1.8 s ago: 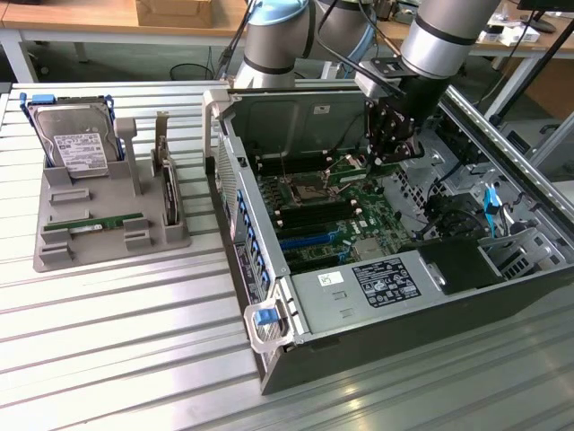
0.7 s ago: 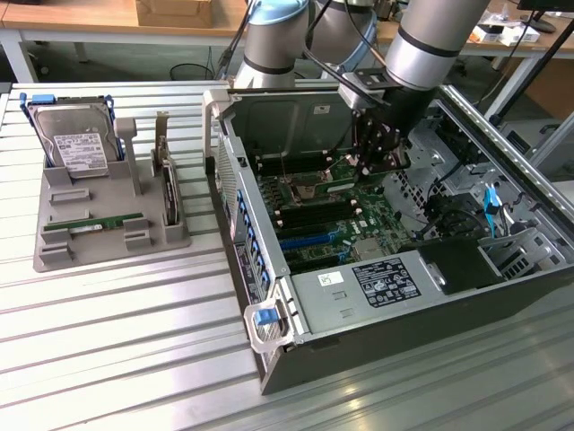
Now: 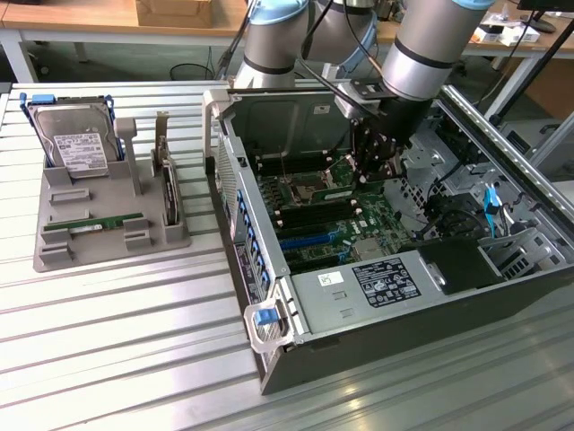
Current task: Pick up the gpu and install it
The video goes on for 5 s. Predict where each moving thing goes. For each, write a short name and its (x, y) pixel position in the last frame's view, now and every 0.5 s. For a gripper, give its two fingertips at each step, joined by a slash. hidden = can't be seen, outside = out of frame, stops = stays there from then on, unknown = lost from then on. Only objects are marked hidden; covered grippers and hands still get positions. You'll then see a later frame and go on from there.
green RAM stick: (347, 191) (339, 198) (333, 202) (330, 206) (327, 207) (326, 207) (325, 208) (323, 209) stops
gripper: (356, 187)/(356, 188) (348, 193)/(349, 195) (343, 198)/(344, 199) (340, 201)/(341, 202) (338, 202)/(339, 203) (337, 202)/(338, 204) (335, 201)/(336, 203) (333, 203)/(334, 205) stops

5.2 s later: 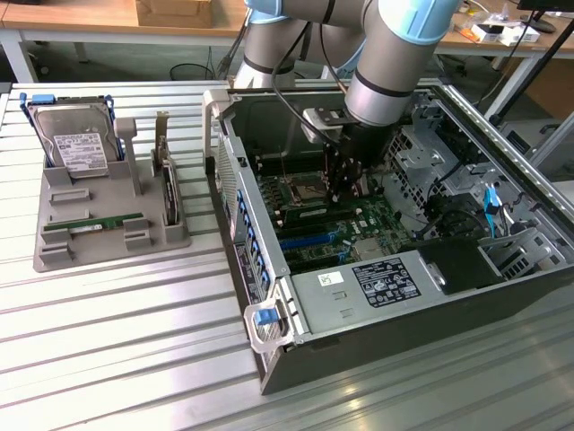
gripper: (330, 205)/(331, 206) (330, 207)/(331, 208) (330, 208)/(331, 209) (330, 208)/(331, 209) (330, 209)/(330, 210) (327, 192)/(338, 213) (339, 199)/(339, 201) (352, 197)/(352, 198) (372, 195)/(372, 195) (380, 183)/(380, 183) (386, 179)/(386, 179)

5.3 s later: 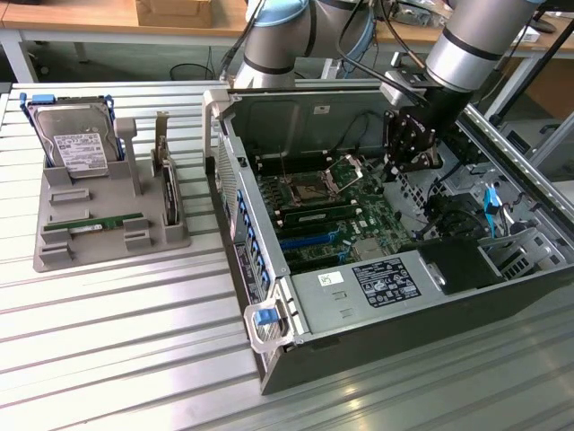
gripper: (386, 179)/(386, 179) (381, 180)/(381, 180) (370, 188)/(370, 188) (362, 196)/(362, 196) (360, 200)/(360, 201) (358, 205)/(358, 206) (360, 202)/(360, 203) (360, 198)/(360, 198) (336, 201)/(337, 202) (315, 205)/(315, 205) (300, 211)/(300, 211)

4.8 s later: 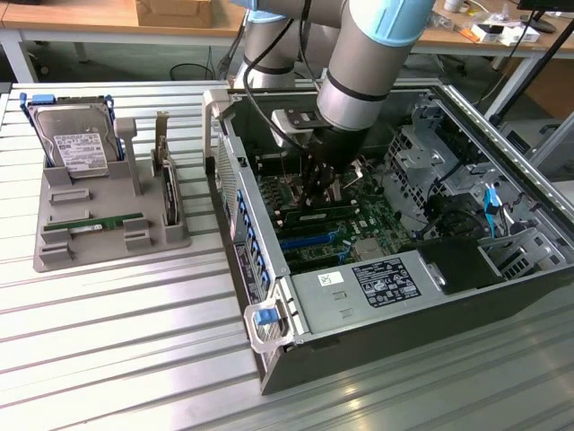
gripper: (304, 208)/(305, 209) (298, 212)/(299, 213) (297, 215)/(298, 215) (300, 208)/(300, 208) (308, 206)/(309, 207) (324, 204)/(324, 204) (347, 200)/(348, 200) (365, 198)/(365, 198) (377, 184)/(378, 185) (380, 180)/(380, 180) (380, 180)/(380, 180)

